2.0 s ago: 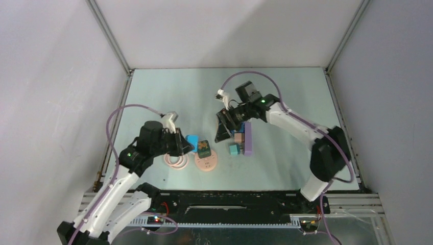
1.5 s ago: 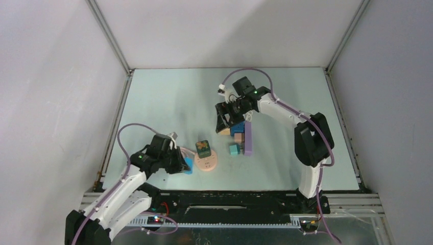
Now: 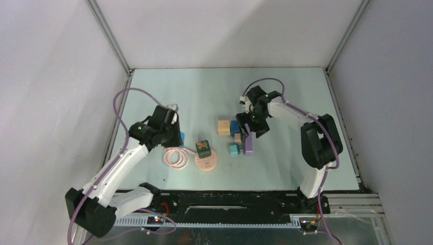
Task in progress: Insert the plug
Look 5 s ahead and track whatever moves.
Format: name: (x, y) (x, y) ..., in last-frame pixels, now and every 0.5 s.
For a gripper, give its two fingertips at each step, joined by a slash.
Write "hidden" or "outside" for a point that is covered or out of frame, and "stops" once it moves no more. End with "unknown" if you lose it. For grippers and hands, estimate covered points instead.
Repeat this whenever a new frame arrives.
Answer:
light blue plug adapter: (179, 139) (192, 167) (195, 155) (185, 137) (178, 114) (180, 118) (183, 129) stops
round pink power socket: (206, 160) (207, 156) (208, 146) (201, 139) (194, 130) (192, 126) stops
dark green cube adapter: (203, 149) (204, 145) (203, 135) (199, 127) (195, 119) (195, 115) stops
coiled pink cable: (177, 158) (177, 157) (176, 151) (173, 133) (175, 113) (177, 106) stops
robot's left gripper: (179, 144)/(181, 144) (191, 178)/(193, 178) (194, 152)/(196, 152) (183, 144)/(185, 143) (180, 112)/(182, 112) (179, 112)/(180, 111) (187, 128)/(187, 127) (188, 128)/(187, 127) (188, 128)/(188, 127) (186, 120)/(186, 119) (185, 119)/(185, 118)
robot's right gripper: (242, 140)/(256, 137) (233, 127)/(246, 124) (230, 128)/(241, 127) (199, 119)/(209, 118) (216, 117)/(227, 118) (211, 105)/(221, 107) (207, 108)/(216, 111) (209, 108)/(217, 111) (208, 111)/(216, 113) (190, 114)/(194, 116) (187, 115)/(191, 117)

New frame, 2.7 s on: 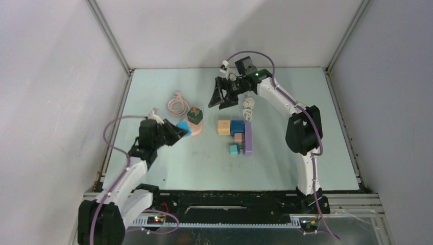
robot's left gripper: (185, 132)/(186, 131) (186, 129)/(187, 127) (187, 129)/(187, 127) (187, 123)/(187, 122) (185, 118)/(185, 118) (185, 119)/(185, 118) (188, 118)/(188, 117) (190, 125)/(192, 120) (182, 124)/(187, 119) (181, 112)/(198, 119) (188, 119)/(204, 130)
robot's right gripper: (209, 106)/(219, 108) (206, 108)/(215, 110) (211, 110)/(220, 113) (201, 112)/(206, 114) (188, 113)/(191, 116) (187, 116)/(191, 118) (187, 120)/(187, 120) (194, 121)/(194, 121) (201, 115)/(202, 116) (204, 120)/(205, 120) (204, 122)/(205, 123)

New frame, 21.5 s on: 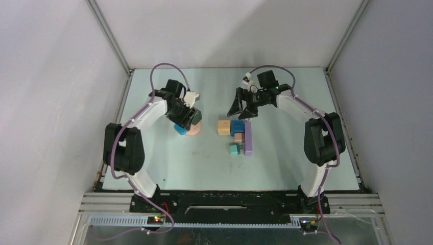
robot's left gripper: (180, 123)/(189, 129) (181, 126)/(190, 131) (180, 124)/(189, 128) (180, 124)/(189, 129) (179, 126)/(189, 130) (175, 126)/(190, 133) (162, 107)/(181, 113) (191, 129)/(207, 131) (226, 144)/(238, 155) (231, 141)/(239, 156) (234, 143)/(237, 150)
robot's right gripper: (228, 115)/(239, 118) (229, 115)/(239, 118) (229, 116)/(239, 119) (229, 116)/(239, 119) (229, 116)/(239, 119) (229, 116)/(240, 119) (235, 122)/(248, 123) (247, 136)/(261, 138) (258, 131)/(271, 135) stops

